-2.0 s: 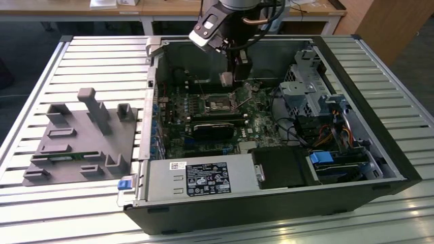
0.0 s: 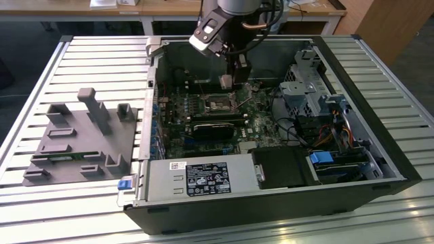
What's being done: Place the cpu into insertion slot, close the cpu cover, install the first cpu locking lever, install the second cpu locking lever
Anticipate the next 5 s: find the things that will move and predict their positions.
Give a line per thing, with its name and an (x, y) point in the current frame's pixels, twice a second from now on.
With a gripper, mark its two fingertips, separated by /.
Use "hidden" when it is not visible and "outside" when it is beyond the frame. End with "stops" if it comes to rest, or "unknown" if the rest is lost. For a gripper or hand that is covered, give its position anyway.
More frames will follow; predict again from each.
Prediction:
gripper: (237, 89)/(233, 76) (237, 90)/(233, 77) (236, 91)/(232, 78) (236, 91)/(232, 78) (236, 93)/(232, 80) (236, 94)/(232, 81) (236, 95)/(232, 82) stops

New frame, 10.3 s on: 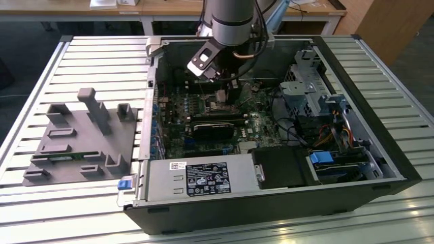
gripper: (230, 104)/(227, 91) (228, 105)/(225, 92) (227, 105)/(224, 93) (227, 106)/(224, 93) (225, 106)/(223, 94) (224, 107)/(222, 95) stops

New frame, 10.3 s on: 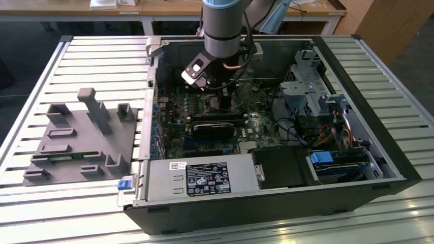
gripper: (223, 110)/(221, 97) (223, 111)/(221, 97) (223, 110)/(221, 96) (224, 110)/(221, 96) (224, 109)/(221, 95) (223, 106)/(222, 98) (223, 103)/(222, 101) stops

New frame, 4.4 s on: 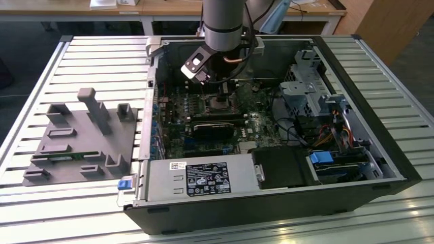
gripper: (223, 101)/(223, 101) (223, 101)/(223, 100) (223, 100)/(223, 100) (223, 100)/(223, 100) (223, 100)/(223, 99) (223, 97)/(223, 97) (224, 92)/(223, 92) (224, 92)/(224, 92) (224, 94)/(224, 93) (223, 91)/(223, 91) (223, 89)/(223, 89)

